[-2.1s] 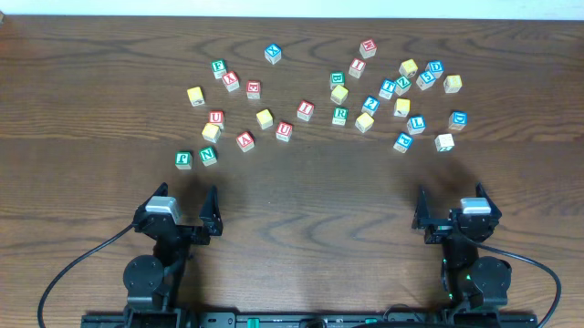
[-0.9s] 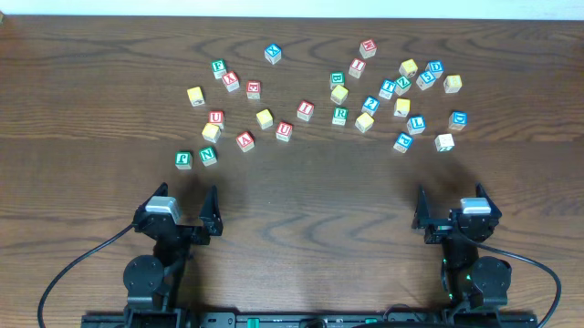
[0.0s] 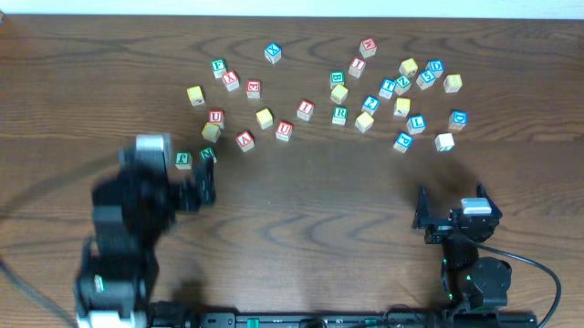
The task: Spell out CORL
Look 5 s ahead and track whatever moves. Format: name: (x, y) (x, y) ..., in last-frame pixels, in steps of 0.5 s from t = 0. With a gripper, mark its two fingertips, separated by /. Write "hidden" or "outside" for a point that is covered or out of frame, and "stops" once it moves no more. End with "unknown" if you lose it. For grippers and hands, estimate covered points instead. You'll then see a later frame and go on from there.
robot's left gripper: (161, 158)/(210, 159) (166, 88)/(215, 95) (193, 124)/(232, 131) (189, 116)/(227, 125) (188, 105)/(227, 116) (188, 118)/(225, 129) (191, 124)/(226, 135) (192, 120)/(227, 131) (196, 128)/(227, 137) (205, 130)/(218, 134) (207, 131)/(215, 133)

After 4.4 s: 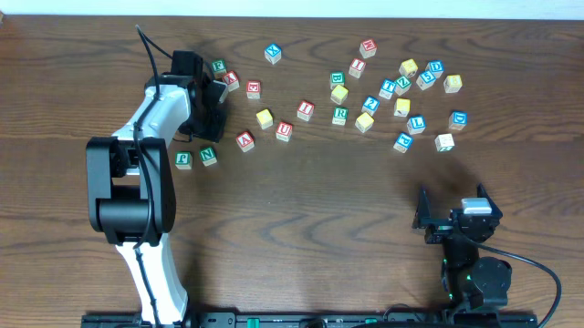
robot's left gripper: (202, 129)/(220, 134) (207, 130)/(215, 133) (198, 109)/(208, 112) (178, 110)/(190, 110) (259, 171)/(270, 172) (252, 181)/(262, 181) (262, 182)/(272, 183) (260, 186)/(270, 187) (259, 188)/(269, 189) (257, 188)/(270, 189) (253, 188)/(275, 189)

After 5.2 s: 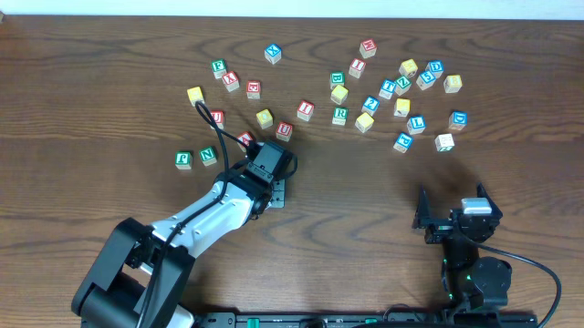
robot's left gripper: (253, 188)/(275, 189) (251, 155)/(291, 160) (234, 128)/(278, 137) (233, 101)/(274, 106) (239, 115)/(275, 103) (239, 112)/(274, 96) (241, 120)/(274, 106) (247, 124)/(278, 110) (249, 111)/(279, 97) (251, 111)/(281, 100) (253, 116)/(277, 105)

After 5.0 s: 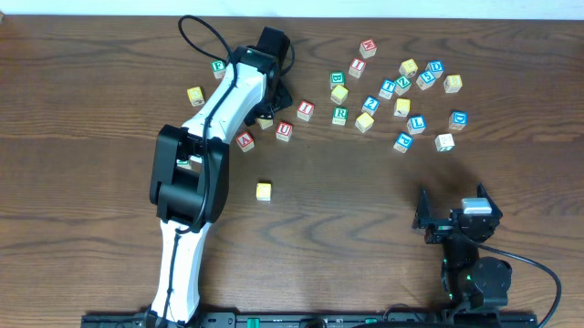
yellow letter block: (265, 118) (265, 118) (265, 118) (268, 118) (268, 105) (266, 118) (265, 150) hidden hidden hidden hidden
robot's left gripper: (253, 116)/(277, 105) (253, 123)/(277, 112) (255, 120)/(276, 110) (259, 118)/(272, 112) (260, 114)/(271, 110) (246, 94)/(259, 94) (262, 141)/(273, 145) (262, 180)/(273, 182) (273, 187)/(283, 188) (283, 191)/(294, 192) (274, 185)/(284, 186)

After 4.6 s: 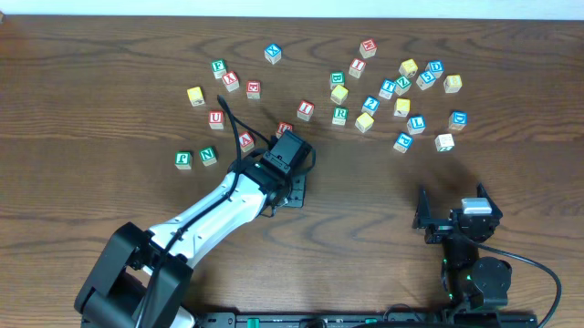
robot's left gripper: (282, 191)/(293, 192) (274, 184)/(284, 185) (276, 188)/(286, 189) (275, 185)/(285, 186) (275, 188)/(284, 188) (274, 187)/(286, 188) (272, 187)/(288, 188) (272, 186)/(288, 187) (273, 180)/(289, 181) (280, 149)/(299, 152) (274, 134)/(300, 139)

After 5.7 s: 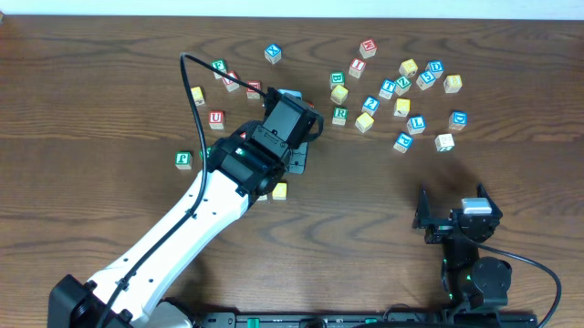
robot's left gripper: (269, 138)/(297, 143) (255, 133)/(283, 137) (207, 123)/(236, 125) (179, 121)/(229, 123) (179, 120)/(229, 122) (179, 120)/(229, 122) (179, 120)/(229, 122) (165, 119)/(217, 121) (119, 123)/(172, 118) stops
robot's right gripper: (424, 186)/(475, 184) (424, 186)/(475, 184) (424, 186)/(475, 184) (429, 154)/(487, 142) (392, 57)/(438, 45) (327, 75)/(372, 74) (333, 83)/(375, 92) (323, 87)/(366, 94) (317, 94)/(359, 99) (320, 110)/(360, 115) (314, 108)/(349, 114)

